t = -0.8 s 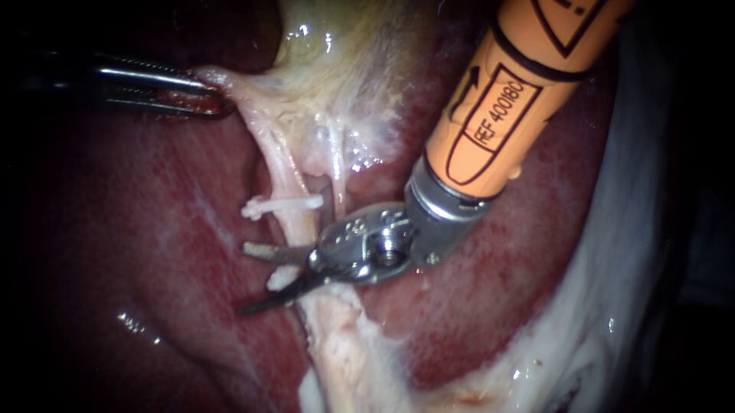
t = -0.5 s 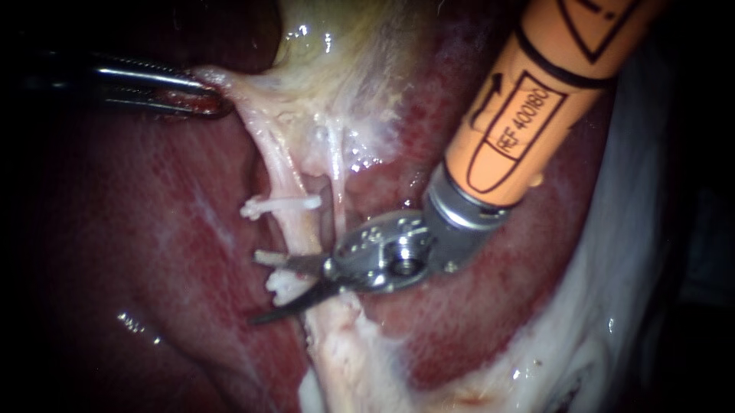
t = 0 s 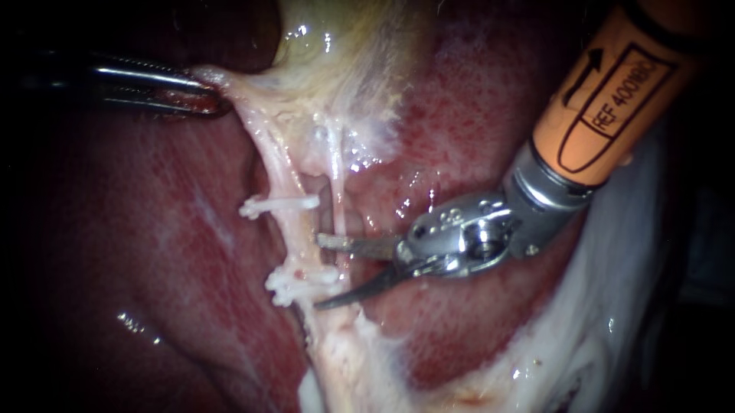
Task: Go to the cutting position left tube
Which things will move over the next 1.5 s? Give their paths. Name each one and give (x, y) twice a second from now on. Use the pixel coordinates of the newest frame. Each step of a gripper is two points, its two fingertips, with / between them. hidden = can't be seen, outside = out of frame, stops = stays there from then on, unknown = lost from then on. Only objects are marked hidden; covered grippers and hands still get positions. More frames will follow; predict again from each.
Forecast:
right gripper: (319, 240)/(315, 306) (326, 224)/(320, 285) (287, 224)/(282, 281) (248, 224)/(245, 278)

